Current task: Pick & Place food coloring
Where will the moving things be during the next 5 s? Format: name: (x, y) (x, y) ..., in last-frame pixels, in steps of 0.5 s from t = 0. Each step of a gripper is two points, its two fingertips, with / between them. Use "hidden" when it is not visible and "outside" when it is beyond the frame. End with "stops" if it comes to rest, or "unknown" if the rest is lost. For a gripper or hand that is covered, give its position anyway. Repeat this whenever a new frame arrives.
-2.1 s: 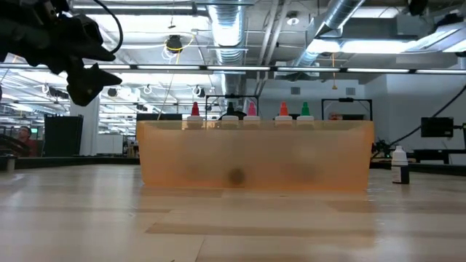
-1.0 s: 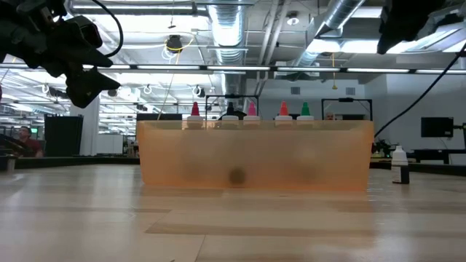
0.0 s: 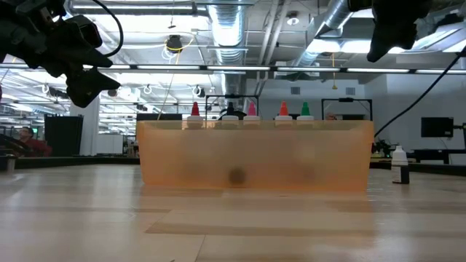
small white-capped food coloring bottle: (400, 165) (400, 165) (400, 165) (400, 165) (400, 165) (400, 165) (401, 165) (401, 165) (402, 165) (402, 162) (400, 150)
robot's right gripper: (370, 61)/(370, 61) (374, 58)/(374, 63) (382, 52)/(381, 69) (387, 90)/(384, 100) (409, 135)/(399, 133) (398, 148)/(391, 144) (395, 164)/(390, 158) (397, 171)/(392, 166) (399, 171)/(395, 167) (403, 170)/(401, 169) (401, 161)/(399, 160)

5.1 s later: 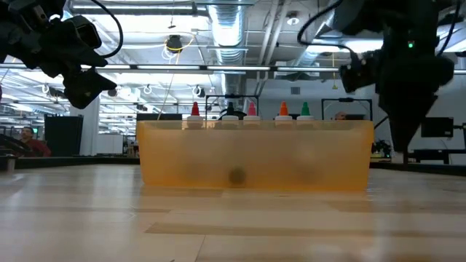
small white-capped food coloring bottle: (399, 147) (378, 65) (364, 34) (347, 38) (329, 52) (312, 79) (296, 106) hidden hidden hidden hidden
robot's left gripper: (116, 86)/(107, 66) (116, 85)/(107, 66) (114, 84)/(104, 63) (113, 84)/(103, 63) (112, 85)/(102, 64) (109, 92)/(98, 71) (109, 93)/(99, 73) (109, 93)/(100, 73) (108, 94)/(99, 74) (106, 98)/(97, 78) (106, 98)/(96, 79)
robot's right gripper: (398, 154)/(397, 153) (355, 61)/(355, 68) outside/(327, 8) (307, 22)/(307, 34) (302, 55)/(303, 63) (303, 113)/(304, 114) (287, 120)/(287, 120) (292, 126)/(291, 126) (297, 139)/(296, 137) (304, 140)/(303, 138) (310, 142)/(308, 139)

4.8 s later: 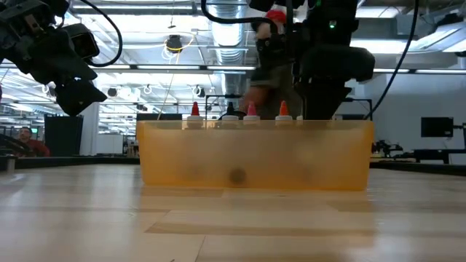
robot's right gripper: (310, 141)/(308, 140) (310, 142)/(308, 139) (318, 142)/(316, 139) (381, 80)/(377, 82) outside outside outside outside outside outside outside

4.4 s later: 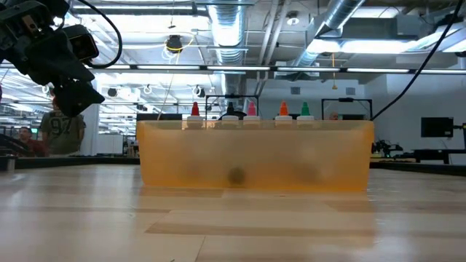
small dark food coloring bottle: hidden hidden hidden hidden hidden hidden hidden hidden (356, 44) (273, 61) (246, 61)
robot's left gripper: (104, 100)/(94, 80) (104, 100)/(94, 80) (103, 99)/(93, 80) (103, 99)/(93, 79) (103, 99)/(93, 79) (103, 99)/(93, 79) (103, 99)/(93, 79) (104, 98)/(93, 78) (103, 97)/(91, 78) (98, 105)/(87, 86) (86, 120)/(74, 103)
robot's right gripper: outside outside outside outside outside outside outside outside (357, 53)/(361, 61) (263, 82)/(270, 88) (229, 64)/(235, 70)

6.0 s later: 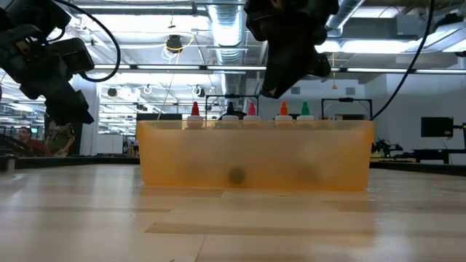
robot's left gripper: (92, 121)/(83, 107) (95, 121)/(86, 108) (95, 120)/(86, 106) (95, 121)/(86, 107) (95, 121)/(86, 107) (95, 121)/(86, 107) (95, 121)/(86, 107) (95, 121)/(86, 107) (94, 122)/(86, 108) (91, 125)/(86, 109) (111, 69)/(96, 45)
robot's right gripper: (267, 92)/(272, 97) (279, 125)/(283, 128) (277, 149)/(282, 150) (276, 147)/(281, 148) (276, 144)/(282, 145) (277, 144)/(282, 145) (281, 145)/(289, 147) (280, 145)/(290, 147) (264, 86)/(273, 93) outside/(289, 9) outside

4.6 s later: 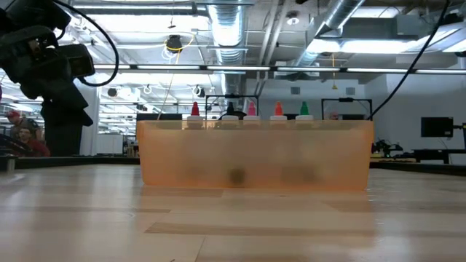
robot's left gripper: (91, 124)/(86, 108) (111, 58)/(93, 33) (112, 45)/(92, 18) (125, 38)/(108, 15) (128, 18)/outside (128, 7)/outside (133, 6)/outside outside (107, 28)/(87, 7) (101, 31)/(78, 10) (104, 33)/(83, 13)
robot's right gripper: outside/(295, 3) outside outside outside (377, 11)/(376, 20) (382, 25)/(380, 35) (379, 47)/(379, 56) (378, 58)/(378, 68) (371, 43)/(370, 51) (373, 37)/(371, 46) (381, 58)/(380, 66)

